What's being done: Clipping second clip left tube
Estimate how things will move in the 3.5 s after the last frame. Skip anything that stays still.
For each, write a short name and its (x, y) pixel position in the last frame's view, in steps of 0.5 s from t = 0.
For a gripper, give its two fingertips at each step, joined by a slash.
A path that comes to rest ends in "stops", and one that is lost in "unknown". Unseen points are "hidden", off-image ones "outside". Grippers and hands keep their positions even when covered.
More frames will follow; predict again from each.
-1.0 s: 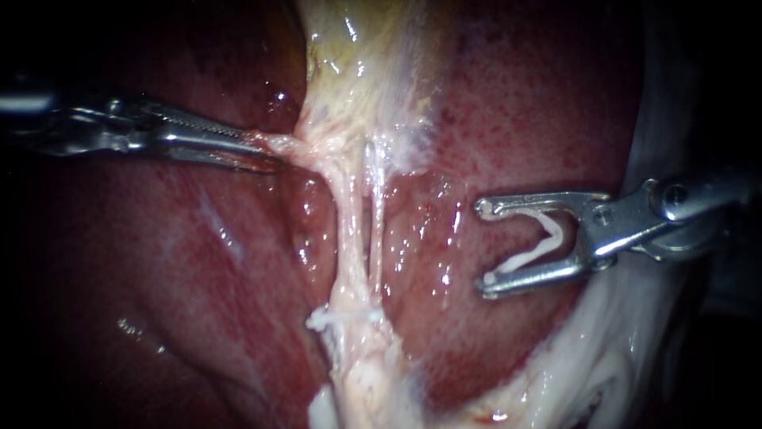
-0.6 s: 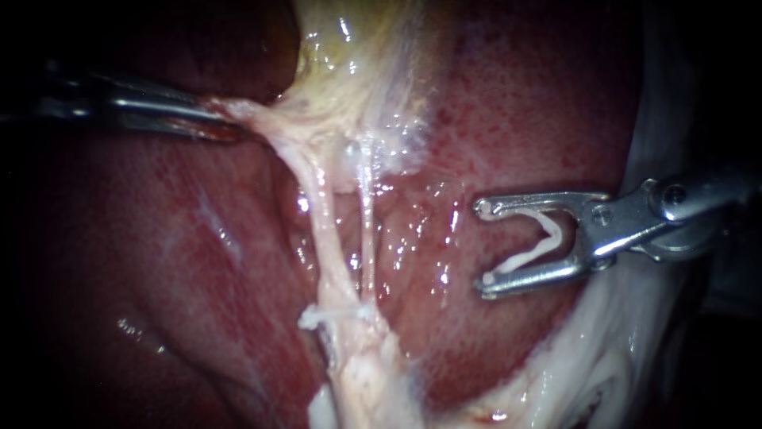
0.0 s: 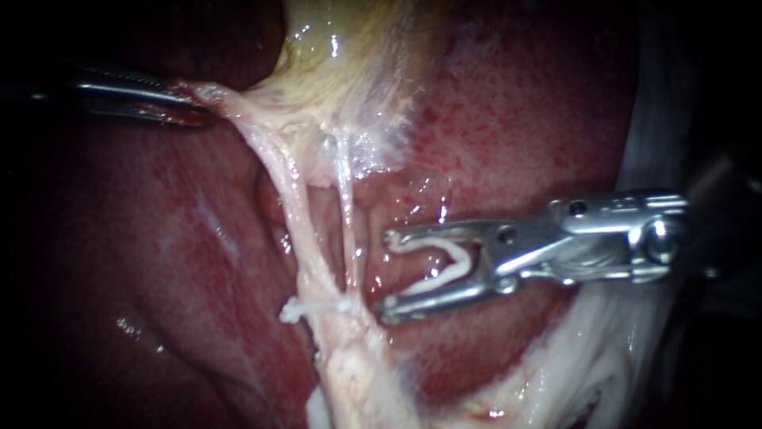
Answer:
white surgical clip: (431, 271) (367, 294) (352, 297) (327, 304) (329, 299) (310, 300) (299, 313) (294, 315)
white surgical clip: (319, 309) (320, 309) (319, 309) (306, 316) (321, 312) hidden hidden (311, 341)
right gripper: (389, 238)/(382, 313) (332, 275)/(323, 335) (320, 279)/(310, 335) (298, 288)/(283, 340) (293, 288)/(285, 330) (269, 290)/(262, 328) (254, 305)/(254, 342) (246, 316)/(248, 337)

